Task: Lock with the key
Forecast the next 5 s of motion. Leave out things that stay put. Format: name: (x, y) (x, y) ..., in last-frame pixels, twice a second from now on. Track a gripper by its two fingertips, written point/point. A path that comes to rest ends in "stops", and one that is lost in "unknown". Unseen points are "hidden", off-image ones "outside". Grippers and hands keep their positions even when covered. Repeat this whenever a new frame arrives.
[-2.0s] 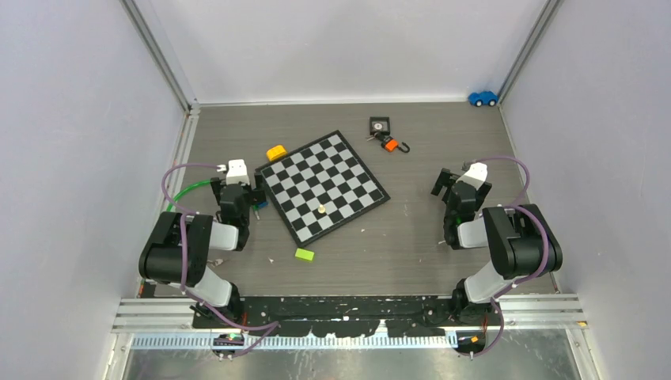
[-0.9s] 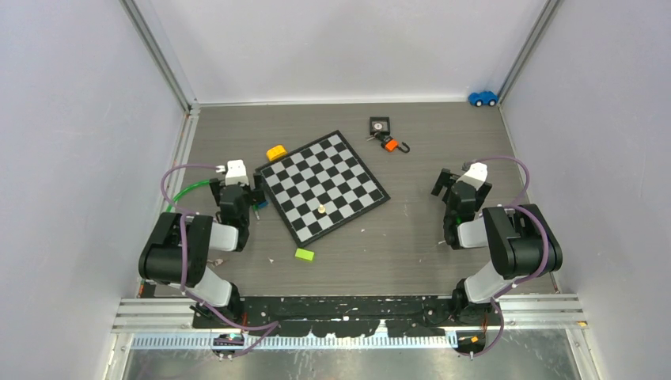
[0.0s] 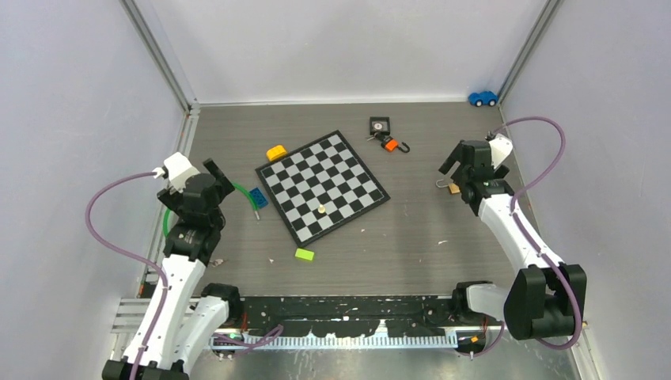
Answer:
green cable lock: (204, 214) (204, 214) (204, 214) (204, 214) (204, 214) (204, 213) (210, 204) (211, 203) (211, 203) (207, 202) (203, 199)
small silver keys: (217, 262) (217, 262) (217, 262) (217, 262) (217, 262) (217, 262) (216, 254) (218, 251) (218, 251) (216, 248) (210, 242)
robot's left gripper: (186, 197)/(215, 177) (186, 217)/(214, 196) (173, 250)/(194, 225) (173, 255)/(191, 230) (172, 256)/(187, 229) (176, 255)/(187, 232) (180, 241)/(183, 233) (182, 238)/(188, 225) (185, 247)/(190, 234) (183, 245)/(185, 240) (184, 243)/(185, 242)
robot's right gripper: (452, 168)/(479, 184) (446, 183)/(474, 200) (444, 186)/(471, 204) (439, 182)/(464, 198) (437, 177)/(461, 193) stops

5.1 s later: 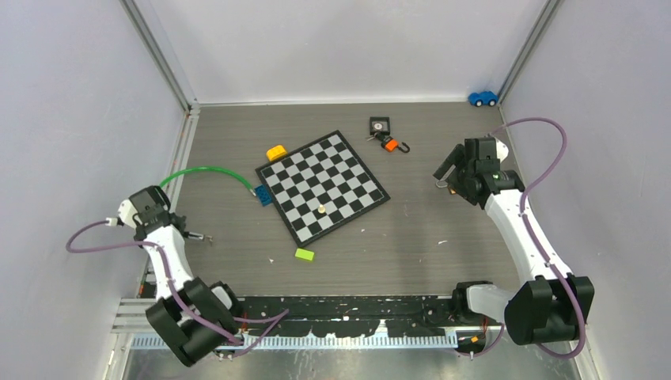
green cable lock: (202, 197) (199, 181) (206, 156) (248, 130) (315, 142) (342, 143) (346, 141) (346, 140) (345, 140) (357, 149) (379, 166)
small silver keys: (209, 240) (207, 224) (199, 198) (223, 176) (278, 173) (302, 169) (306, 167) (307, 166) (307, 166) (316, 183) (333, 217)
robot's left gripper: (177, 235)/(177, 233) (170, 204)/(171, 203) (170, 165)/(171, 163) (204, 134)/(206, 133) (289, 131)/(291, 131) (311, 121)/(313, 121) (316, 119)/(318, 120) (316, 119)/(318, 119) (316, 118)/(318, 119) (310, 134)/(312, 134) (332, 176)/(333, 176)
robot's right gripper: (439, 177)/(462, 193) (442, 176)/(465, 193) (443, 176)/(465, 193) (434, 175)/(456, 191) (399, 174)/(415, 185) (373, 190)/(388, 203) (362, 191)/(375, 202) (357, 189)/(365, 197) (356, 190)/(360, 194) (364, 189)/(365, 190) (408, 205)/(410, 206)

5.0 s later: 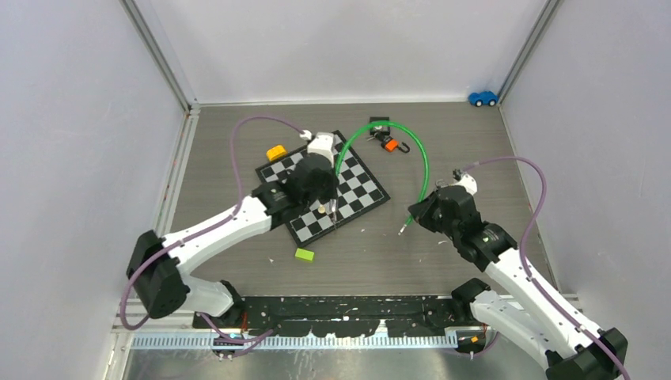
green cable lock: (382, 168) (395, 200) (399, 198) (403, 197) (408, 197) (411, 194) (411, 189) (409, 190) (408, 190) (402, 171) (393, 153)
small silver keys: (334, 220) (347, 250) (358, 248) (363, 250) (366, 251) (369, 246) (370, 240) (368, 241) (366, 241) (359, 232) (355, 228)
robot's left gripper: (335, 181)/(336, 181) (349, 215)/(350, 216) (352, 212)/(358, 214) (351, 210)/(362, 214) (353, 210)/(366, 213) (359, 211)/(371, 213) (361, 210)/(372, 212) (362, 209)/(370, 210) (364, 208)/(367, 209) (361, 190)/(365, 190) (346, 184)/(349, 184)
robot's right gripper: (412, 210)/(414, 211) (429, 232)/(432, 233) (432, 229)/(434, 230) (435, 225)/(437, 226) (443, 230)/(445, 231) (444, 223)/(446, 224) (440, 219)/(442, 220) (437, 220)/(438, 221) (437, 220)/(439, 221) (430, 209)/(432, 210) (421, 189)/(422, 190)

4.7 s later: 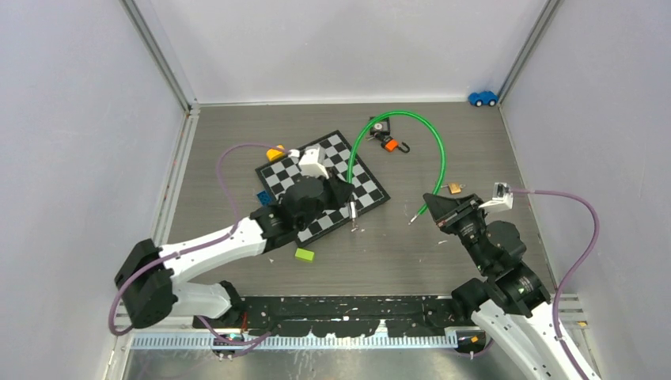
green cable lock: (397, 157) (390, 154) (384, 156) (373, 171) (364, 182) (361, 182) (357, 182) (356, 182) (353, 180) (352, 179) (345, 162)
small silver keys: (354, 226) (362, 225) (376, 218) (342, 228) (315, 235) (313, 235) (311, 235) (310, 235) (309, 235) (309, 235) (314, 227)
robot's left gripper: (349, 186)/(352, 186) (349, 183)/(352, 183) (356, 182)/(359, 182) (360, 184)/(360, 185) (336, 188)/(355, 190) (322, 190)/(344, 194) (320, 188)/(339, 194) (309, 181)/(329, 187) (305, 189)/(323, 193) (312, 193)/(315, 193) (305, 181)/(308, 181)
robot's right gripper: (425, 196)/(427, 197) (415, 186)/(416, 187) (394, 192)/(395, 194) (390, 191)/(391, 193) (404, 199)/(405, 201) (400, 202)/(402, 203) (393, 201)/(395, 202) (392, 201)/(394, 201) (389, 199)/(391, 199) (389, 198)/(391, 199) (389, 191)/(390, 191)

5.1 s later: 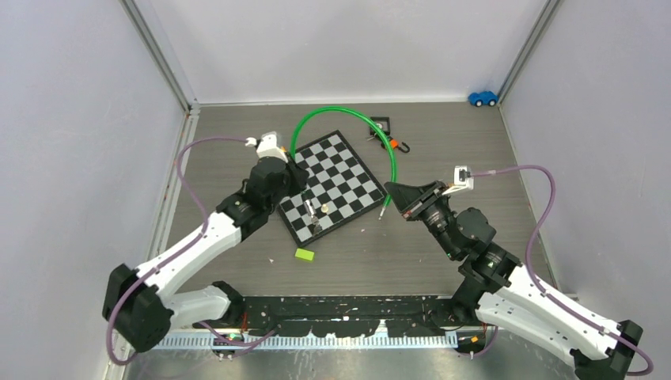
green cable lock: (343, 156) (327, 162) (314, 164) (308, 166) (304, 167) (302, 169) (302, 171) (302, 176) (303, 182) (301, 190) (299, 195)
small silver keys: (316, 224) (329, 230) (333, 232) (335, 233) (335, 235) (335, 236) (334, 238) (333, 242) (332, 246) (329, 251) (327, 254)
robot's left gripper: (303, 174)/(306, 173) (307, 187)/(310, 185) (303, 186)/(306, 184) (309, 189)/(312, 187) (311, 191)/(313, 189) (309, 191)/(312, 189) (309, 194)/(312, 192) (308, 196)/(311, 194) (307, 203)/(309, 200) (302, 209)/(304, 206) (299, 212)/(301, 210)
robot's right gripper: (387, 184)/(388, 185) (359, 184)/(361, 184) (345, 190)/(347, 189) (336, 187)/(339, 186) (330, 190)/(333, 189) (330, 190)/(332, 189) (329, 195)/(331, 194) (328, 198)/(330, 197) (332, 205)/(334, 204) (326, 217)/(329, 216) (323, 224)/(325, 222)

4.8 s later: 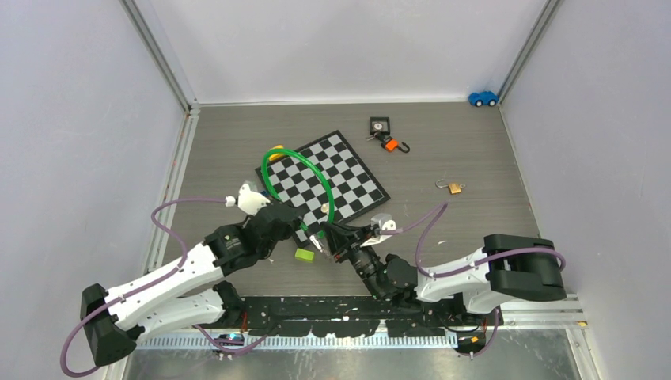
small silver keys: (327, 255) (326, 253) (332, 240) stops
robot's left gripper: (299, 211)/(301, 209) (298, 211)/(301, 209) (303, 198)/(305, 195) stops
robot's right gripper: (324, 222)/(326, 221) (321, 225)/(326, 223) (317, 235)/(338, 223) (330, 243)/(352, 222) (349, 256)/(362, 231) (336, 253)/(343, 232) (330, 251)/(342, 229) (351, 229)/(362, 225) (337, 231)/(344, 231) (334, 234)/(336, 234) (331, 236)/(331, 236)

